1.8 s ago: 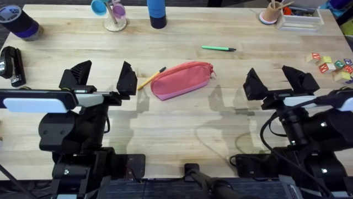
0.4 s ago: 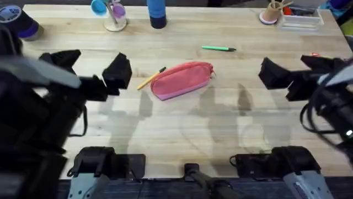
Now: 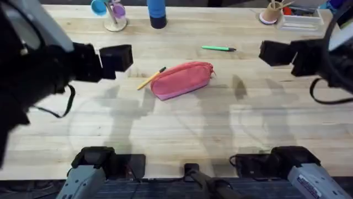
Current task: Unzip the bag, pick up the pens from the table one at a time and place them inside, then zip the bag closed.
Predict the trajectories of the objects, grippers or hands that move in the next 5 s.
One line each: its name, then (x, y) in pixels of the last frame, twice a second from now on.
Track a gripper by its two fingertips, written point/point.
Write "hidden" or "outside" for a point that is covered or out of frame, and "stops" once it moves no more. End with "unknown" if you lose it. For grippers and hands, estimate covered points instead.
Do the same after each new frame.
robot's left gripper: (85, 45)/(122, 47) (90, 43)/(126, 44) (111, 59)/(141, 71) (126, 56)/(149, 81) (125, 57)/(148, 82) (134, 61)/(151, 81) (149, 70)/(159, 84) (158, 71)/(166, 85) (159, 75)/(166, 86) (162, 80)/(162, 80) (162, 80)/(162, 80)
robot's right gripper: (266, 42)/(300, 41) (259, 40)/(290, 39) (259, 41)/(291, 37) (259, 41)/(291, 37) (259, 41)/(291, 37) (259, 42)/(291, 36) (259, 42)/(291, 36) (258, 43)/(291, 35) (258, 43)/(291, 35) (257, 42)/(288, 35) (249, 38)/(274, 27)

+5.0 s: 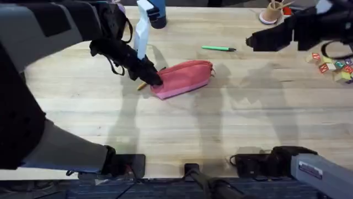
robot's right gripper: (249, 38)/(274, 27) (249, 31)/(266, 25) (247, 37)/(263, 26) (240, 52)/(248, 35) (231, 62)/(235, 50) (231, 62)/(235, 50) (231, 62)/(234, 49) (219, 66)/(221, 52) (212, 73)/(213, 59) (210, 74)/(211, 62) (210, 70)/(210, 66)

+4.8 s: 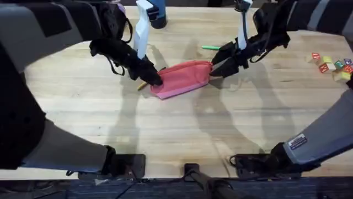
robot's left gripper: (163, 80)/(163, 80) (162, 80)/(163, 80) (162, 80)/(162, 80) (162, 80)/(162, 80) (162, 80)/(162, 80) (162, 80)/(162, 80) (162, 80)/(162, 80) (162, 80)/(162, 80) (162, 80)/(162, 80) (159, 74)/(167, 86) (158, 73)/(167, 87)
robot's right gripper: (210, 72)/(211, 64) (209, 68)/(209, 68) (211, 64)/(211, 64) (211, 53)/(211, 53) (191, 56)/(191, 56) (176, 63)/(176, 63) (165, 64)/(165, 64) (157, 67)/(157, 67) (169, 68)/(172, 52) (179, 52)/(184, 36) (180, 51)/(186, 34)

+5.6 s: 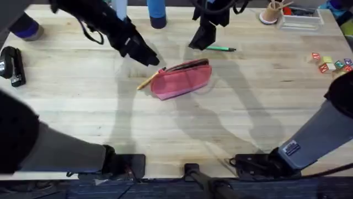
robot's left gripper: (147, 46)/(159, 60) (128, 36)/(144, 62) stops
robot's right gripper: (189, 43)/(193, 18) (188, 49)/(187, 22) (186, 41)/(185, 32) (188, 42)/(188, 42) (185, 53)/(185, 53) (182, 61)/(182, 61) (183, 64)/(183, 64) (183, 70)/(183, 70) (181, 75)/(181, 75) (184, 86)/(178, 67) (184, 86)/(178, 67)

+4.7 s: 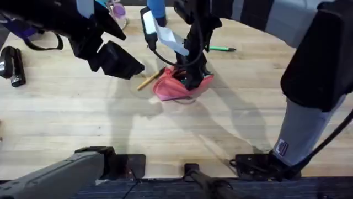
robot's right gripper: (184, 86)/(178, 67) (185, 85)/(179, 66) (193, 67)/(189, 46) (207, 48)/(212, 27) (214, 42)/(221, 19) (212, 52)/(216, 31) (213, 55)/(218, 37) (212, 56)/(218, 38) (209, 57)/(217, 42) (209, 57)/(217, 42) (212, 49)/(212, 49)

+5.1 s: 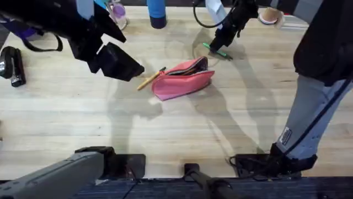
green pen: (217, 51) (217, 55) (221, 47) (220, 41) (217, 42) (208, 53) (206, 65) (202, 68) (193, 71) (188, 73) (188, 76)
robot's right gripper: (212, 49)/(212, 49) (211, 52)/(211, 52) (213, 45)/(213, 45) (212, 38)/(212, 38) (209, 37)/(209, 37) (201, 52)/(201, 52) (200, 68)/(200, 68) (196, 70)/(196, 70) (186, 73)/(186, 73) (180, 75)/(180, 75) (187, 84)/(173, 67)

